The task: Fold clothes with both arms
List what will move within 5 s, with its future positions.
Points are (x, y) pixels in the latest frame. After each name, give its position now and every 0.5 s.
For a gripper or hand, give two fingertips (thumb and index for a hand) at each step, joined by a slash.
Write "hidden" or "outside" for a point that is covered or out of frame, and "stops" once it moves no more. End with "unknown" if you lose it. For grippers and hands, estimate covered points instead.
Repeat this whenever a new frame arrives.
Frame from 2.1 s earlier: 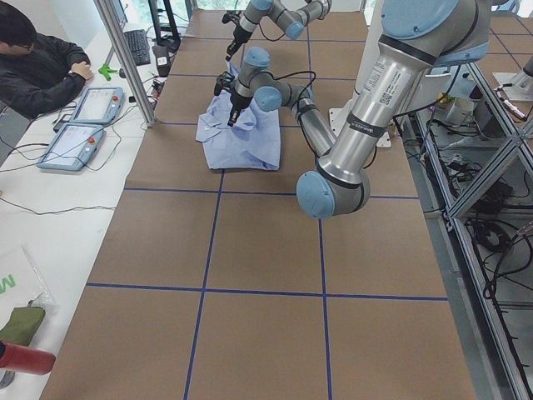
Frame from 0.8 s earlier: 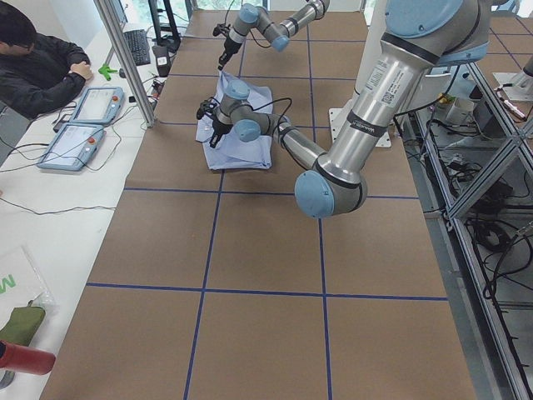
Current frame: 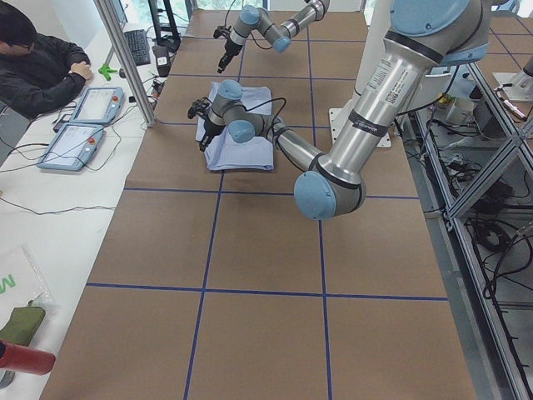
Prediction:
light blue shirt: (237, 127) (237, 128) (237, 128) (236, 128) (236, 128) (236, 128) (236, 128) (232, 130) (227, 132) (222, 134) (218, 136)
hand on the right: (84, 62)/(91, 69) (84, 62)/(91, 69) (84, 62)/(91, 69) (84, 62)/(91, 69) (84, 62)/(91, 69) (84, 62)/(91, 69) (84, 62)/(91, 69) (81, 68)/(87, 75) (77, 75)/(83, 81) (74, 81)/(79, 87) (73, 82)/(78, 88)
robot's left gripper: (203, 150)/(205, 147) (210, 152)/(220, 138) (244, 166)/(253, 149) (265, 170)/(270, 152) (269, 167)/(273, 154) (269, 166)/(273, 155) (269, 167)/(272, 160) (265, 163)/(265, 163) (234, 170)/(234, 170) (189, 166)/(189, 166) (168, 159)/(169, 159)

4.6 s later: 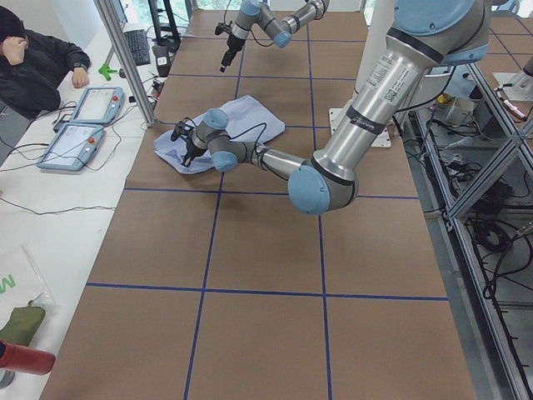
robot's left gripper: (184, 164)/(184, 164) (167, 158)/(167, 158) (168, 157)/(176, 146) (172, 157)/(184, 142) (175, 158)/(187, 143) (178, 159)/(190, 144) (178, 159)/(190, 144) (178, 159)/(190, 144) (179, 160)/(190, 144) (179, 159)/(191, 144) (188, 152)/(198, 135)
robot's right gripper: (222, 73)/(228, 67) (224, 75)/(230, 69) (227, 80)/(235, 74) (237, 91)/(248, 86) (249, 103)/(260, 97) (253, 108)/(264, 102) (251, 110)/(262, 104) (248, 112)/(258, 106) (248, 113)/(257, 108) (251, 112)/(253, 111) (251, 109)/(252, 109)

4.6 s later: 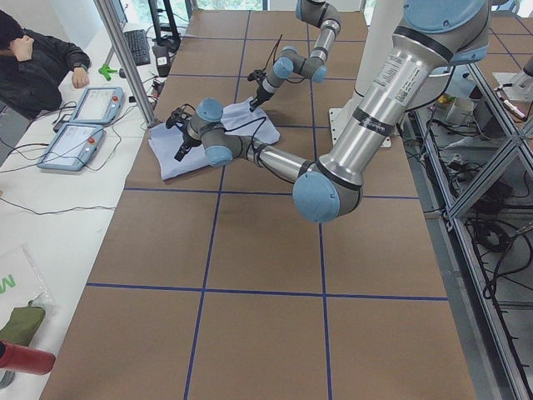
light blue shirt: (212, 138) (212, 138) (212, 138) (212, 138) (213, 138) (213, 138) (219, 135) (231, 130) (243, 124) (248, 124) (253, 125)
robot's left gripper: (179, 159)/(191, 144) (193, 150)/(203, 132) (237, 143)/(242, 123) (265, 148)/(263, 129) (275, 146)/(272, 131) (278, 145)/(275, 130) (274, 139)/(274, 134) (276, 127)/(276, 127) (286, 101)/(286, 101) (295, 83)/(295, 83) (276, 96)/(276, 96)
robot's right gripper: (251, 112)/(252, 111) (251, 109)/(252, 109) (251, 106)/(252, 106) (250, 104)/(251, 104) (250, 103)/(251, 103) (251, 103)/(251, 103) (251, 103)/(251, 103) (252, 100)/(253, 100) (275, 83)/(276, 83) (295, 67)/(295, 66) (277, 73)/(278, 72)

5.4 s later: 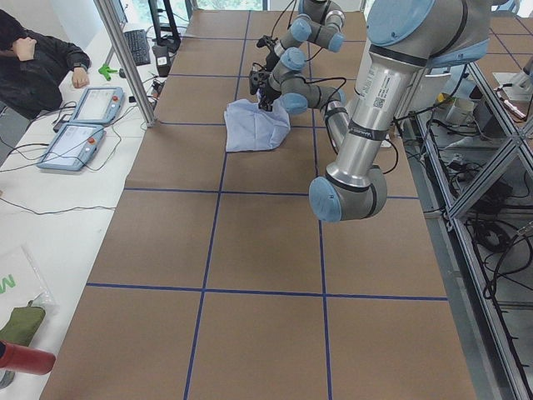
robot's left gripper: (259, 108)/(259, 108) (247, 121)/(247, 121) (238, 133)/(238, 132) (234, 137)/(234, 137) (233, 138)/(233, 136) (227, 136)/(232, 122) (244, 136)/(251, 120) (259, 140)/(269, 123) (262, 145)/(274, 130) (265, 140)/(272, 132) (271, 137)/(272, 137)
robot's right gripper: (255, 85)/(255, 85) (246, 96)/(246, 95) (240, 105)/(240, 105) (239, 106)/(240, 106) (237, 107)/(240, 105) (231, 104)/(238, 96) stops

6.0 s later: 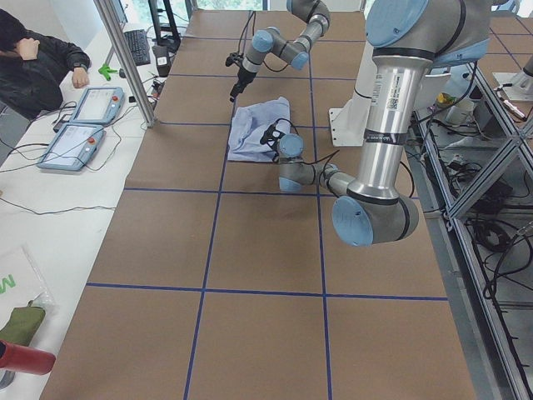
robot's left gripper: (280, 151)/(281, 149) (264, 150)/(274, 135) (257, 130)/(267, 114) (245, 130)/(257, 115) (228, 143)/(244, 130) (223, 147)/(240, 134) (219, 155)/(235, 142) (191, 189)/(213, 178) (186, 247)/(209, 230) (210, 303)/(226, 275) (231, 297)/(241, 267)
robot's right gripper: (232, 102)/(240, 94) (232, 102)/(240, 94) (241, 108)/(248, 100) (259, 124)/(261, 113) (249, 129)/(250, 116) (224, 127)/(227, 113) (207, 107)/(212, 95) (218, 69)/(220, 59) (235, 33)/(233, 23) (260, 12)/(259, 5) (271, 7)/(271, 1)

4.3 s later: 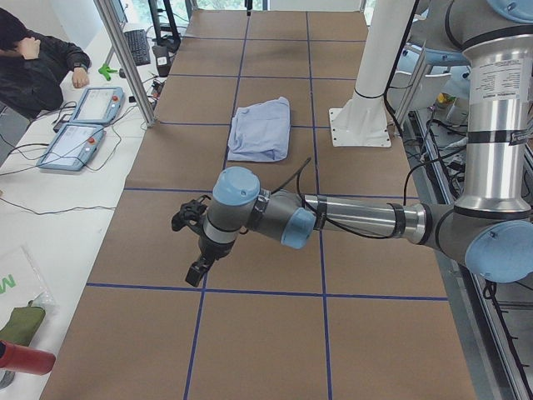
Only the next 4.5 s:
robot's left gripper: (195, 285)/(215, 261) (228, 306)/(239, 275) (234, 290)/(244, 260) (236, 289)/(246, 259) (235, 289)/(246, 259) (235, 290)/(246, 260) (236, 290)/(246, 260) (236, 291)/(246, 261) (240, 294)/(249, 264) (242, 296)/(251, 265)
robot's right gripper: (250, 17)/(248, 10) (267, 7)/(267, 1) (276, 8)/(277, 2) stops

